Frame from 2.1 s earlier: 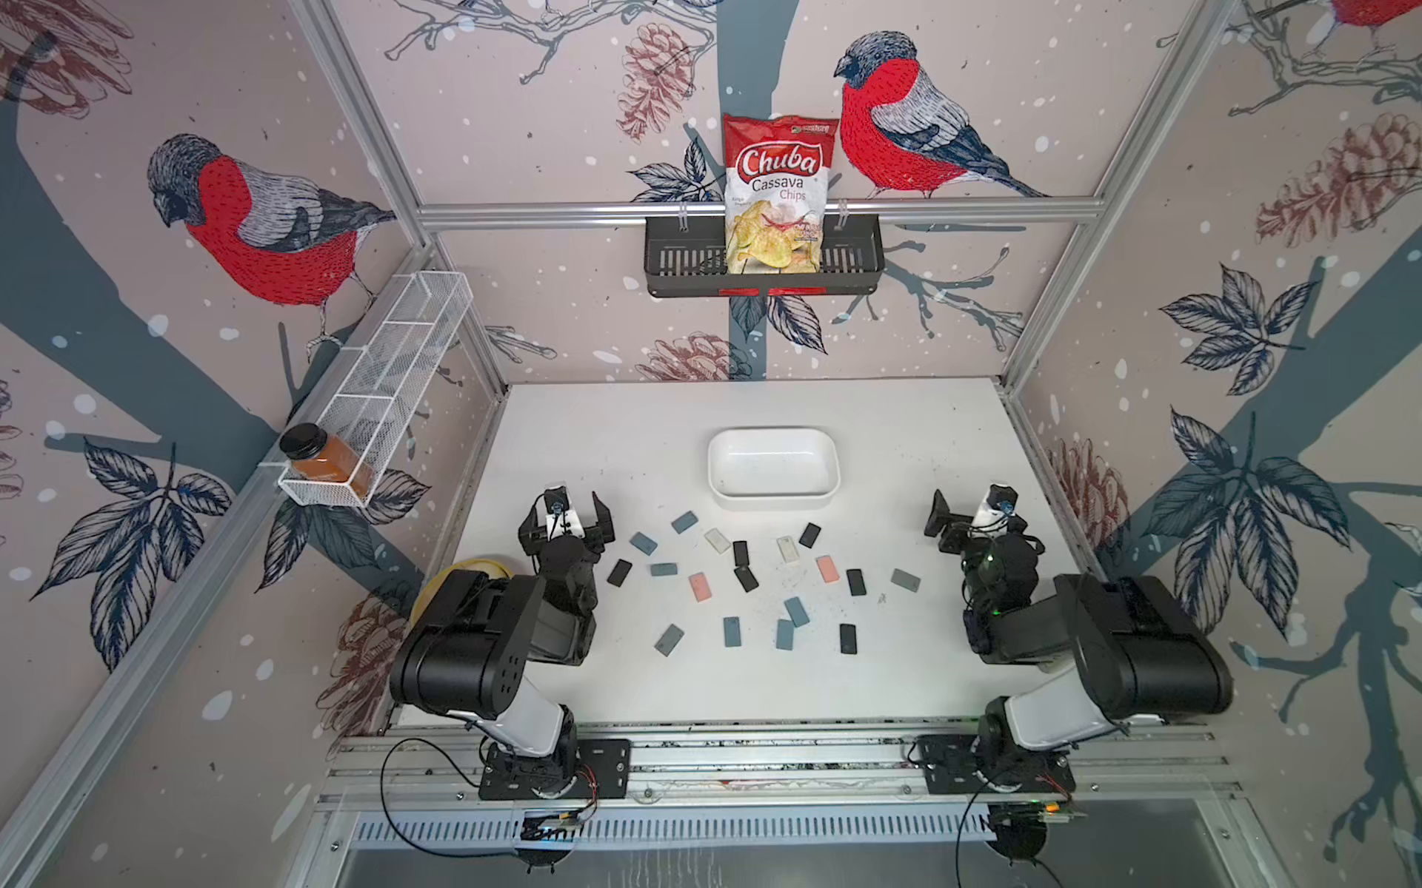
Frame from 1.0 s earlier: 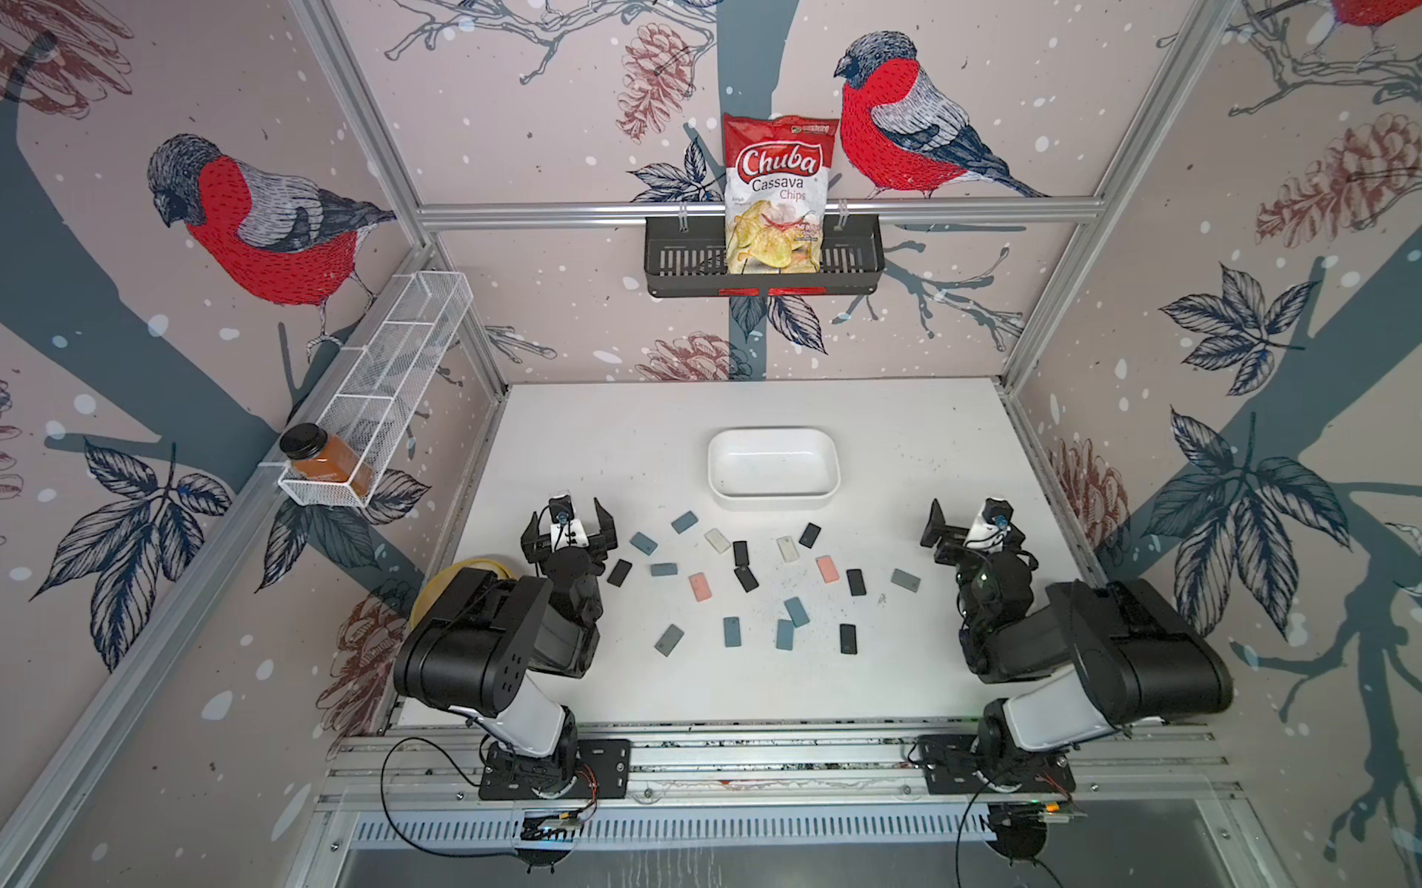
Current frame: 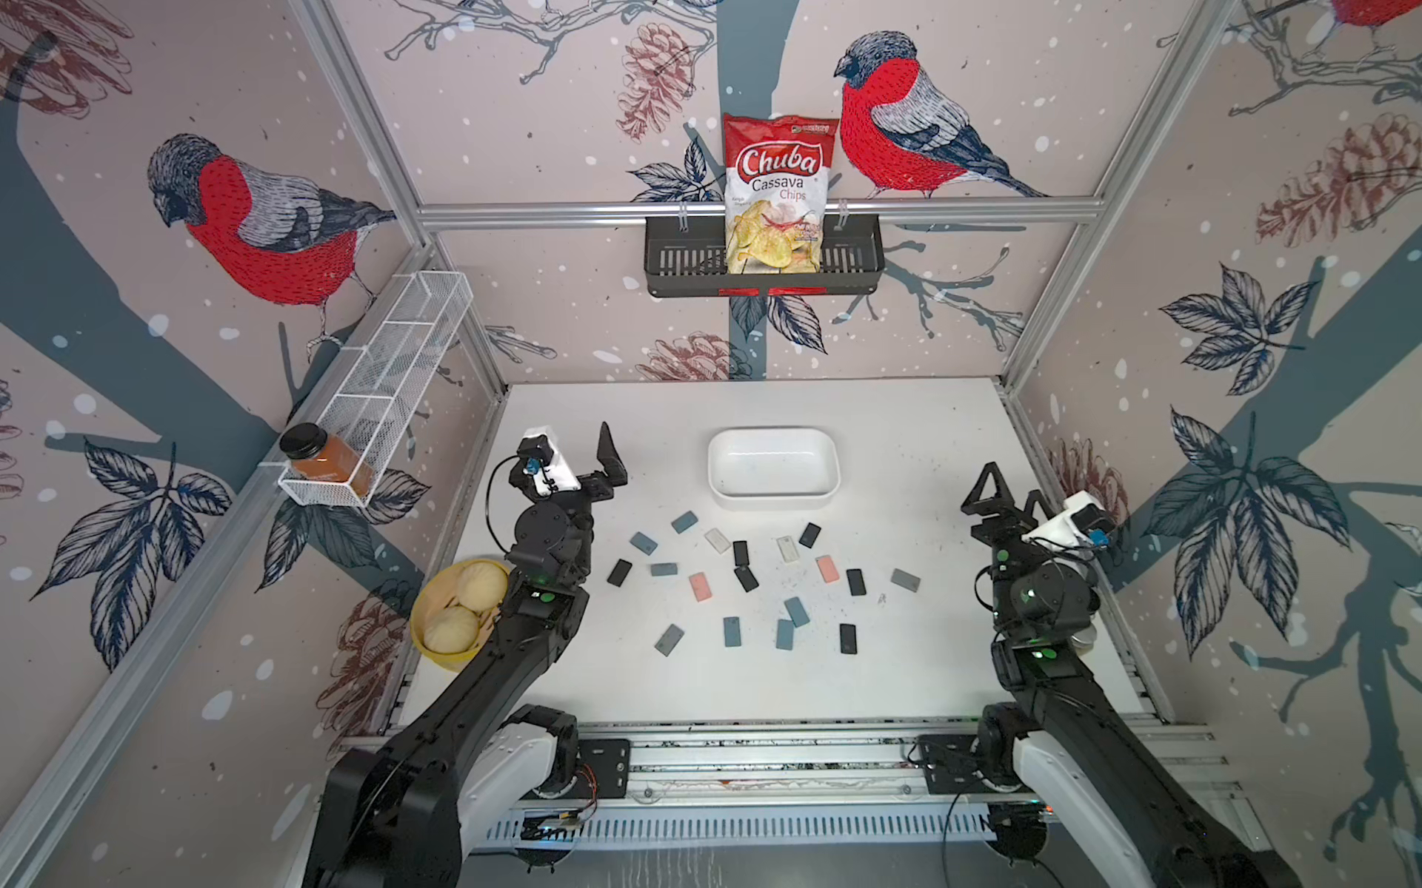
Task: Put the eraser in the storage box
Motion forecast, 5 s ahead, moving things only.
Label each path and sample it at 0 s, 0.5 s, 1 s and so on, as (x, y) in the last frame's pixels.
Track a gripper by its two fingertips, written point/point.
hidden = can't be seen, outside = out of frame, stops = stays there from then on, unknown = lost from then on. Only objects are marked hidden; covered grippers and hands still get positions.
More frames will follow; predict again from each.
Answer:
robot's left gripper: (543, 436)/(604, 425) (575, 450)/(626, 437) (576, 508)/(625, 483) (578, 529)/(628, 503) stops
robot's right gripper: (989, 465)/(1031, 490) (921, 474)/(972, 500) (895, 534)/(949, 557) (885, 566)/(940, 589) (891, 579)/(932, 601) (896, 572)/(932, 591) (885, 571)/(921, 589) stops

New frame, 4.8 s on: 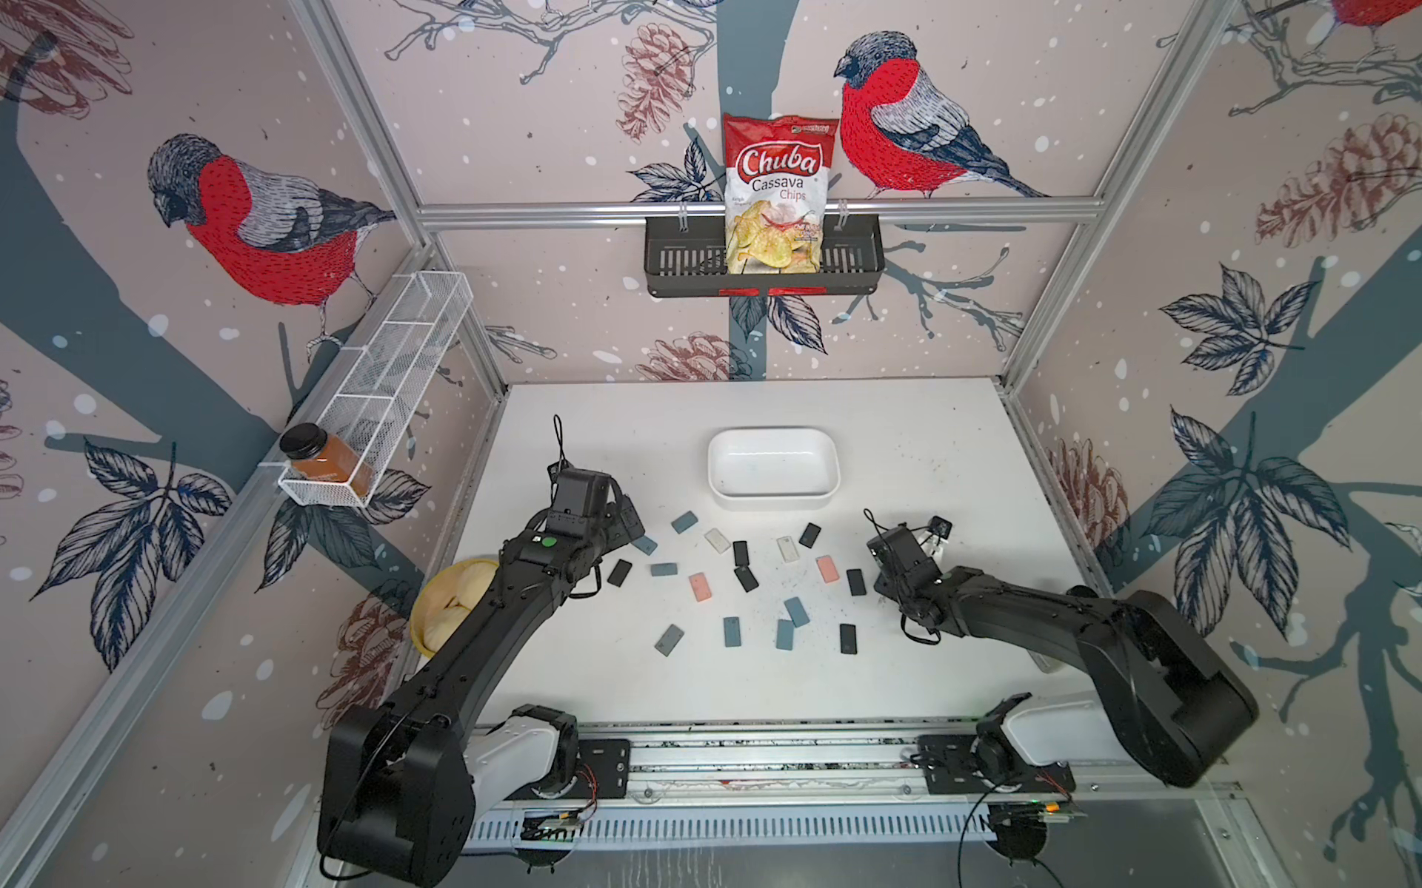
robot's left gripper: (578, 536)/(629, 513) (580, 538)/(632, 515) (581, 538)/(632, 516) (581, 539)/(632, 516) (583, 539)/(634, 517) (583, 540)/(635, 518) (584, 541)/(635, 518) (586, 542)/(638, 520) (592, 570)/(643, 547) (586, 582)/(636, 558) (602, 580)/(653, 559)
robot's right gripper: (892, 576)/(917, 588) (894, 577)/(916, 586) (894, 576)/(916, 585) (888, 578)/(908, 587) (885, 580)/(907, 588) (886, 581)/(908, 590) (886, 570)/(909, 579) (874, 534)/(897, 543) (807, 461)/(829, 466) (787, 454)/(812, 457) (777, 452)/(829, 455)

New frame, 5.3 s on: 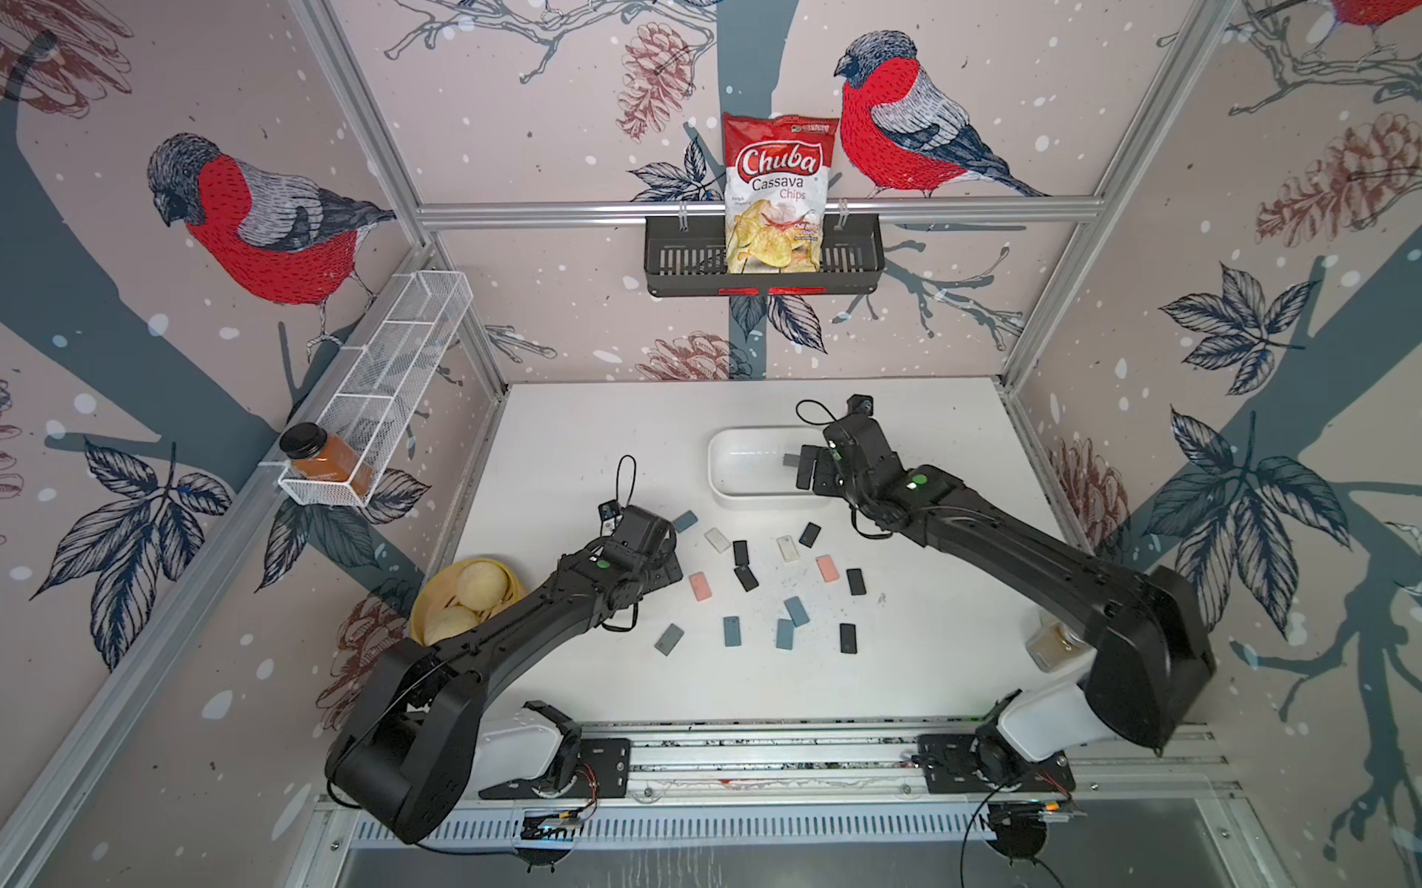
robot's left gripper: (617, 579)/(668, 560) (647, 566)/(690, 553) (645, 575)/(688, 564) (646, 575)/(683, 567) (649, 577)/(678, 571) (651, 571)/(676, 566) (654, 569)/(674, 565) (658, 561)/(677, 557) (684, 500)/(704, 497) (731, 460)/(750, 459) (742, 465)/(765, 464)
robot's right gripper: (802, 459)/(857, 463) (839, 469)/(895, 476) (845, 483)/(901, 489) (846, 489)/(900, 495) (846, 491)/(900, 498) (844, 492)/(898, 498) (843, 492)/(897, 498) (845, 500)/(899, 507) (854, 552)/(908, 562) (847, 578)/(901, 586) (843, 583)/(897, 591)

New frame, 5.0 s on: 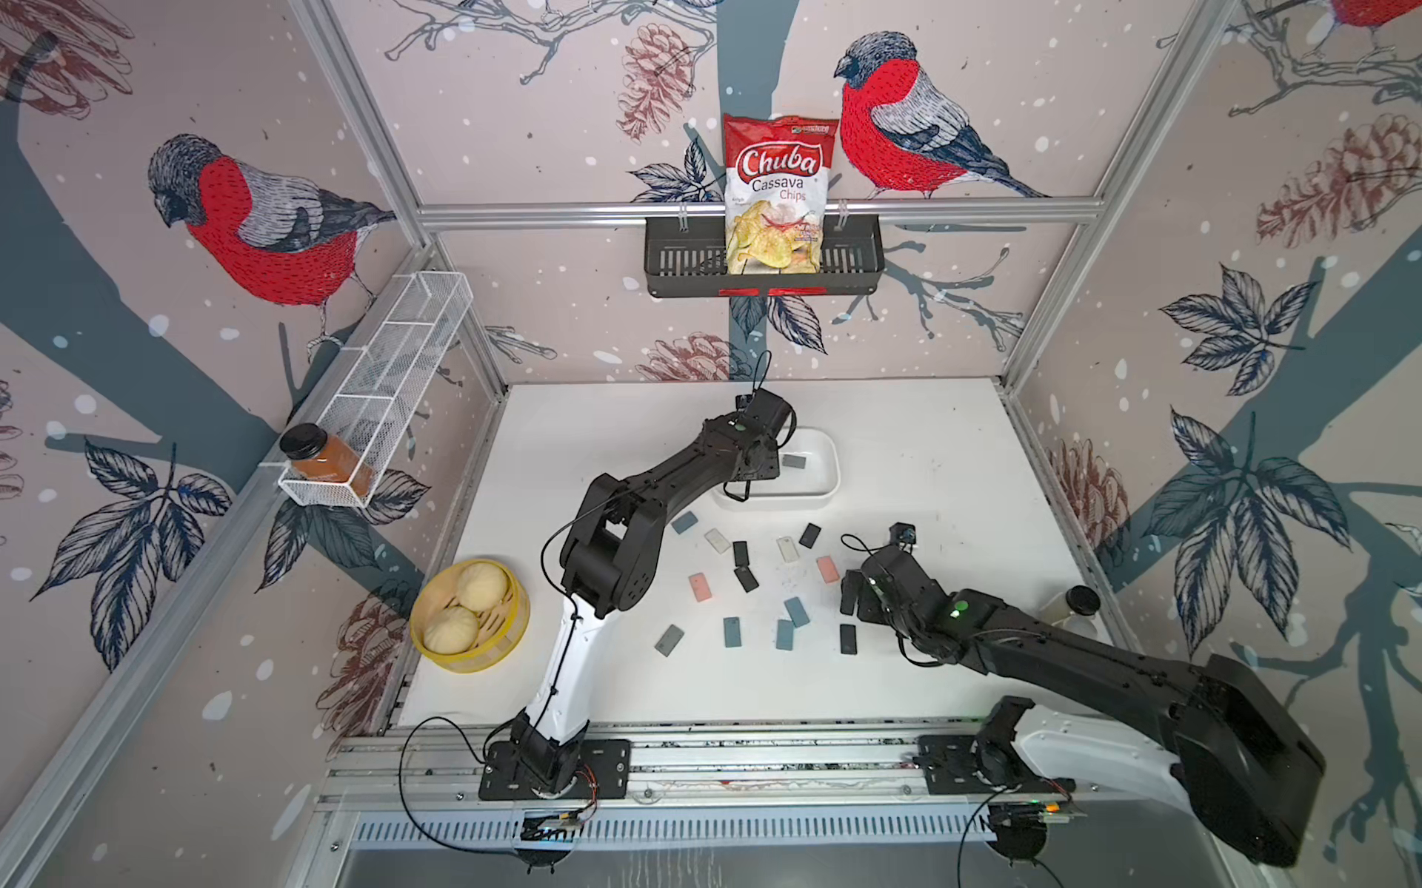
robot's left gripper: (742, 465)/(765, 464) (738, 463)/(787, 459) (699, 486)/(752, 481) (658, 547)/(713, 537) (636, 602)/(692, 591) (631, 622)/(686, 612) (627, 632)/(680, 624) (639, 634)/(685, 633) (653, 632)/(689, 633) (659, 640)/(691, 642) (660, 641)/(679, 642)
robot's right gripper: (843, 583)/(897, 591) (841, 583)/(894, 589) (840, 589)/(888, 593) (844, 588)/(879, 589) (849, 589)/(873, 591) (849, 584)/(865, 585) (851, 584)/(862, 584) (851, 576)/(862, 576) (852, 565)/(863, 566) (855, 557)/(866, 558) (854, 551)/(866, 553)

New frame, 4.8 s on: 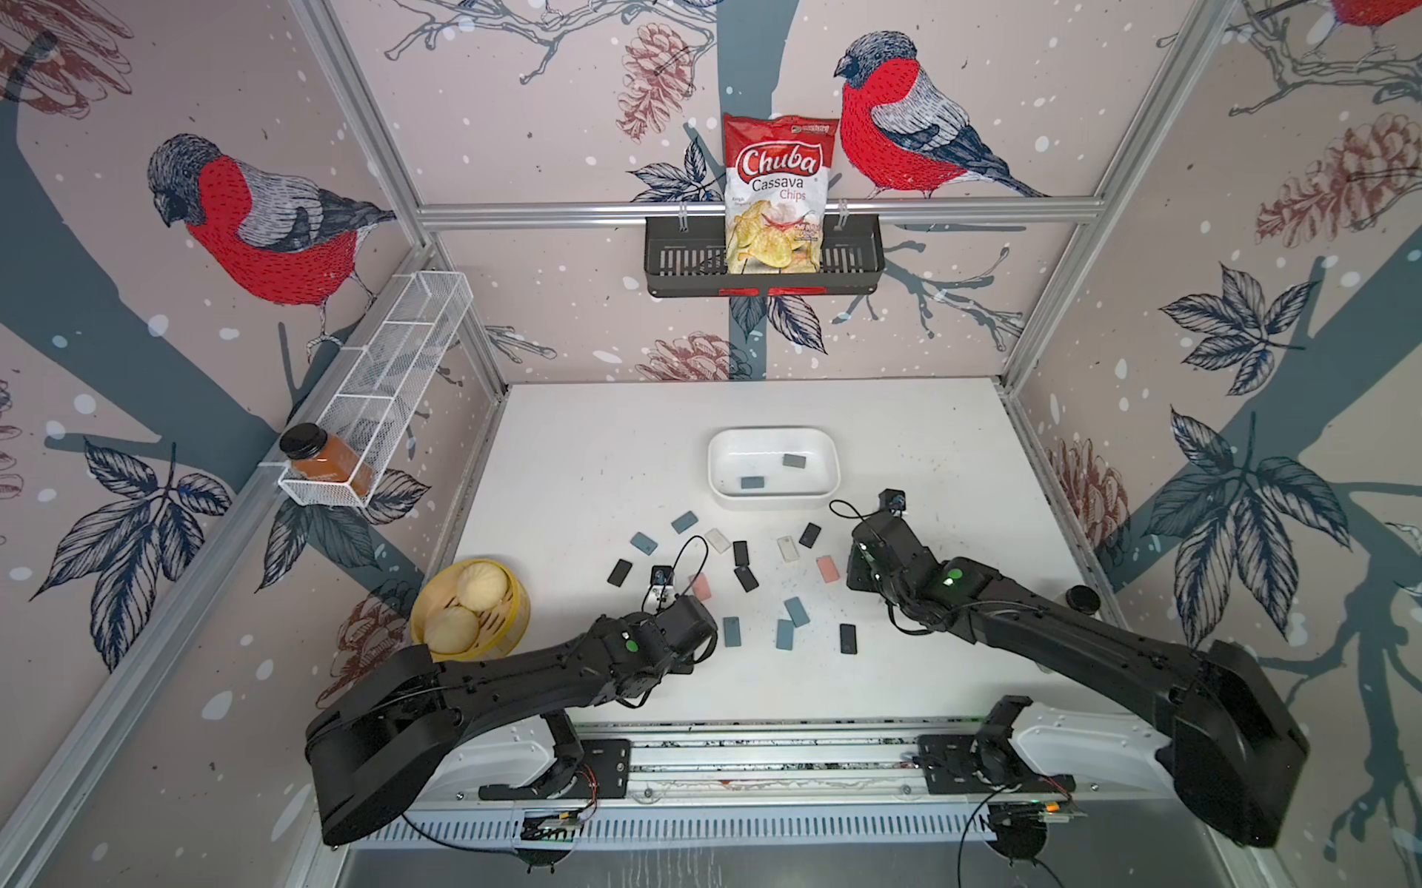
robot's left gripper: (661, 640)/(684, 641) (661, 641)/(675, 642) (664, 641)/(674, 641) (664, 642)/(674, 642) (665, 645)/(675, 645) (672, 622)/(683, 623) (694, 538)/(705, 538) (712, 467)/(722, 467) (728, 458)/(737, 458) (734, 468)/(747, 469) (721, 463)/(768, 465)
robot's right gripper: (855, 554)/(866, 555) (849, 544)/(861, 545) (822, 502)/(833, 503) (796, 468)/(806, 469) (774, 469)/(815, 468) (797, 487)/(849, 487) (816, 543)/(872, 544) (820, 609)/(876, 609) (825, 631)/(881, 633) (828, 635)/(872, 637) (835, 641)/(866, 642)

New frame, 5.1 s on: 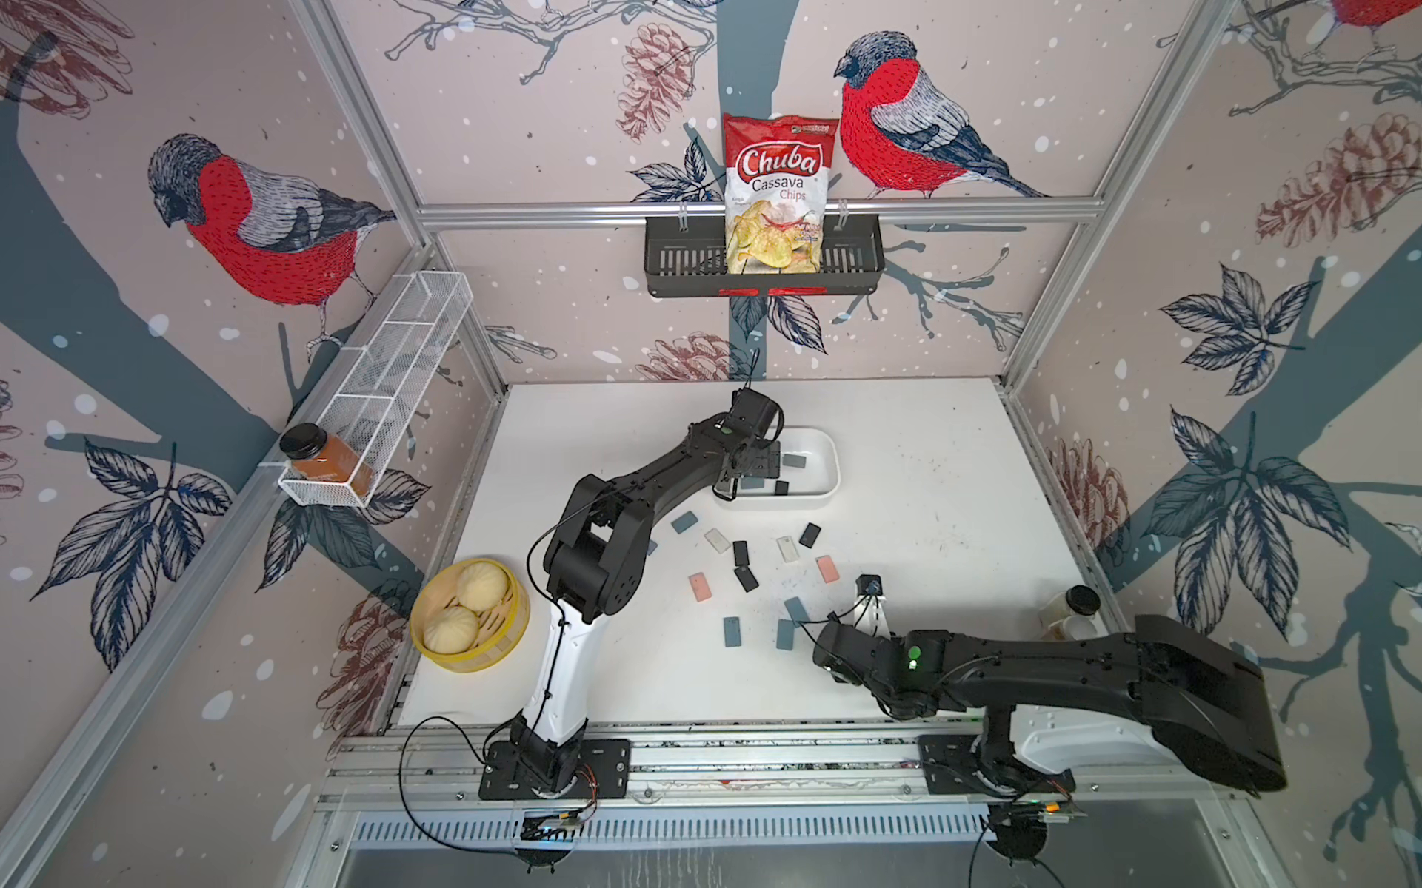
robot's left gripper: (722, 458)/(769, 460) (695, 456)/(747, 458) (641, 521)/(697, 514) (615, 565)/(668, 548) (604, 584)/(652, 557) (596, 591)/(637, 556) (596, 591)/(630, 556) (599, 589)/(627, 553) (609, 579)/(635, 543) (603, 594)/(629, 557) (604, 582)/(638, 558)
robot's right gripper: (834, 642)/(863, 642) (842, 643)/(859, 644) (843, 632)/(855, 633) (837, 566)/(849, 567) (812, 483)/(823, 484) (796, 471)/(809, 471) (788, 474)/(819, 473) (769, 485)/(821, 479) (768, 483)/(824, 477) (772, 490)/(828, 485) (772, 499)/(828, 494)

